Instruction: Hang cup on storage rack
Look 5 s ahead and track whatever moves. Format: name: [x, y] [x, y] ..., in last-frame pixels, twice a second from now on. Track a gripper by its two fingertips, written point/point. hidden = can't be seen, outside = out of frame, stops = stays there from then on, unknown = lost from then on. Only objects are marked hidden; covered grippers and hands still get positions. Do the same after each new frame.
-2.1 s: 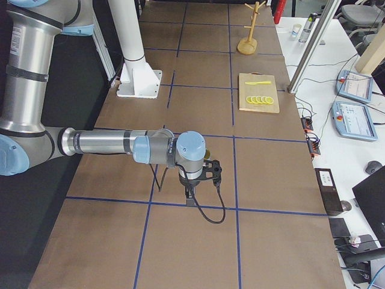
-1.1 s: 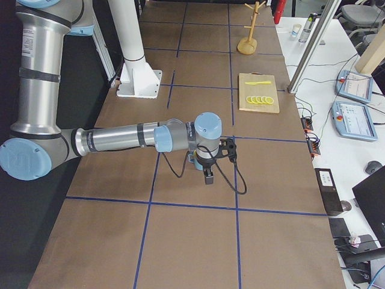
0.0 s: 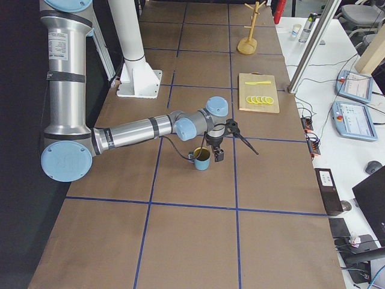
blue cup with yellow interior: [202, 159] [202, 159] [202, 159] [202, 158] [204, 157] [207, 138] [210, 115] [209, 88] [207, 85] [204, 82] [203, 81]
robot's right gripper: [209, 146]/[217, 161] [206, 149]/[213, 163] [204, 154]/[211, 168] [205, 156]/[211, 169] [208, 161]/[209, 162] [208, 150]/[208, 150] [213, 118]/[213, 118] [211, 92]/[211, 92] [205, 84]/[205, 84] stops

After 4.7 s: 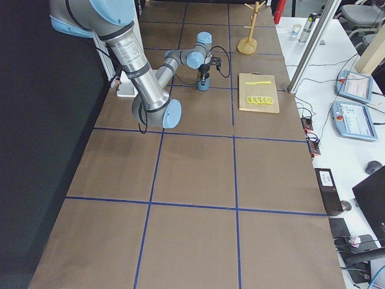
robot's left gripper: [210, 0]/[209, 4] [210, 0]/[209, 4] [210, 0]/[209, 5] outside/[209, 4] outside/[210, 4] outside/[211, 4] outside/[212, 3] outside/[213, 3] [222, 5]/[216, 9] [224, 24]/[216, 26] [220, 41]/[210, 43]
robot's right gripper: [203, 85]/[203, 85] [202, 83]/[202, 86] [205, 74]/[205, 84] [218, 74]/[219, 85] [231, 100]/[236, 112] [222, 138]/[230, 154] [196, 174]/[201, 194] [188, 181]/[191, 202] [189, 178]/[192, 198] stops

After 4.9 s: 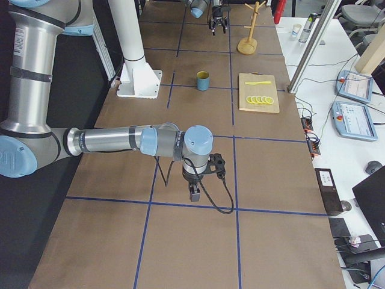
blue cup with yellow interior: [203, 81] [203, 81] [203, 81] [203, 81] [203, 81] [203, 81] [203, 81] [203, 81] [205, 77] [209, 72] [218, 63]
robot's left gripper: [222, 36]/[212, 38] [215, 53]/[204, 55] [204, 67]/[193, 69] [200, 75]/[189, 78] [200, 77]/[189, 80] [202, 77]/[190, 81] [202, 79]/[193, 82] [201, 81]/[195, 83] [199, 80]/[197, 81] [201, 75]/[199, 76] [212, 67]/[211, 67]

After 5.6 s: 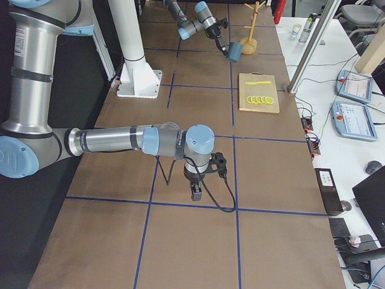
blue cup with yellow interior: [234, 52] [246, 38] [255, 25] [260, 18] [260, 15] [259, 14] [257, 14] [256, 14] [258, 16] stops
robot's left gripper: [225, 56]/[225, 55] [237, 41]/[239, 40] [247, 27]/[249, 25] [256, 15]/[258, 13] [256, 14]/[258, 11] [253, 13]/[255, 11] [250, 14]/[253, 11] [250, 14]/[252, 11] [248, 15]/[250, 12] [248, 16]/[250, 13] [245, 19]/[252, 10]

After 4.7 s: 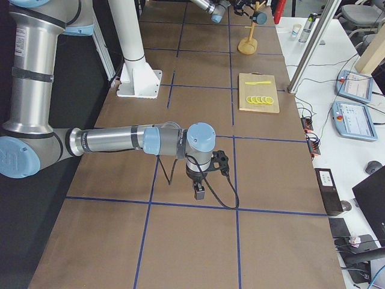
robot's left gripper: [247, 17]/[251, 13] [244, 19]/[253, 8] [242, 19]/[251, 8] [239, 15]/[248, 7] [240, 10]/[245, 5] [239, 11]/[240, 9] [244, 7]/[241, 9] outside/[242, 5] outside outside outside

